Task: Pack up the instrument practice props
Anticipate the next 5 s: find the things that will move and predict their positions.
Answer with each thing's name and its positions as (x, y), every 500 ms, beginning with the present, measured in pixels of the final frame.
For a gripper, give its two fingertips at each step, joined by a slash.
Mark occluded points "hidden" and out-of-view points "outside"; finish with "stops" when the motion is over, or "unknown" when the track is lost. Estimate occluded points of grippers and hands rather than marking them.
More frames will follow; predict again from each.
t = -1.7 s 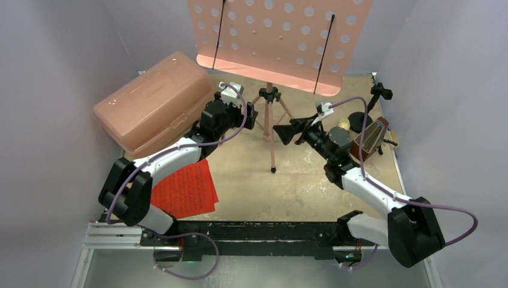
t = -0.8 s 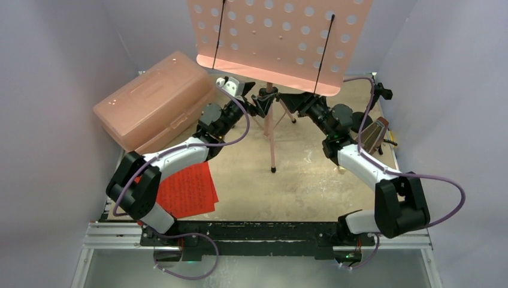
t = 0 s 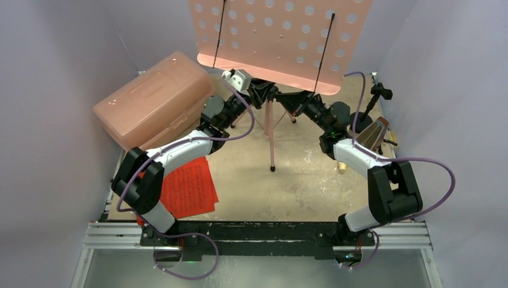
pink music stand: (279, 50) (294, 52) (291, 51) (287, 52) (285, 54) (284, 54) (280, 55) (285, 56) (287, 57) (288, 60) (287, 64)
robot's left gripper: (271, 77)/(274, 79) (281, 78)/(284, 80) (280, 77)/(282, 79) (276, 80)/(278, 81) (275, 83)/(277, 85) (277, 89)/(277, 89) (265, 83)/(276, 89) (272, 72)/(280, 77) (278, 75)/(280, 76) (281, 81)/(283, 83) (276, 86)/(279, 88)
robot's right gripper: (276, 95)/(276, 95) (286, 96)/(286, 96) (283, 98)/(289, 91) (281, 120)/(292, 107) (268, 139)/(278, 131) (270, 134)/(270, 134) (269, 134)/(269, 134) (269, 134)/(269, 134) (269, 134)/(269, 134) (268, 133)/(268, 133) (269, 138)/(273, 133)

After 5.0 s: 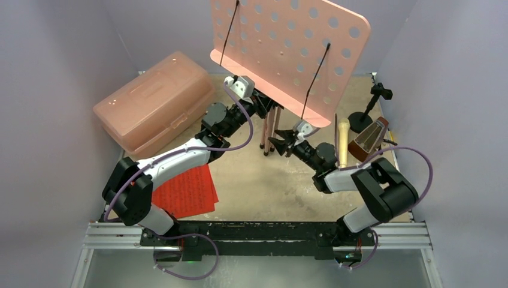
pink music stand: (287, 64) (285, 65) (283, 65) (282, 65) (285, 64) (279, 60) (272, 60) (269, 73) (268, 90) (275, 102) (282, 114)
robot's left gripper: (277, 86)/(279, 88) (276, 87)/(278, 89) (276, 87)/(278, 89) (275, 86)/(278, 88) (279, 85)/(281, 87) (275, 86)/(277, 88) (273, 92)/(276, 93) (271, 115)/(273, 116) (271, 132)/(273, 132) (275, 133)/(278, 133) (280, 130)/(280, 130)
robot's right gripper: (269, 137)/(274, 131) (269, 126)/(285, 113) (260, 124)/(273, 113) (259, 124)/(267, 116) (260, 123)/(268, 116) (258, 131)/(265, 124) (253, 145)/(260, 139) (257, 168)/(263, 165) (262, 179)/(268, 179) (264, 175)/(270, 176) (269, 167)/(276, 170)

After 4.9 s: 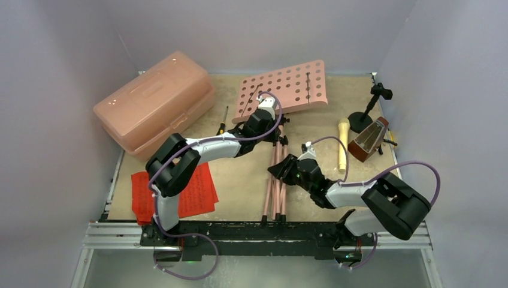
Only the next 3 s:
robot's left gripper: (281, 131)/(281, 131) (280, 131)/(281, 132) (263, 120)/(274, 121) (209, 108)/(233, 108) (154, 121)/(183, 117) (126, 144)/(154, 136) (115, 150)/(142, 140)
robot's right gripper: (269, 168)/(276, 171) (276, 154)/(289, 159) (297, 144)/(314, 152) (330, 129)/(350, 139) (376, 132)/(396, 145) (385, 140)/(406, 155) (383, 139)/(405, 154)

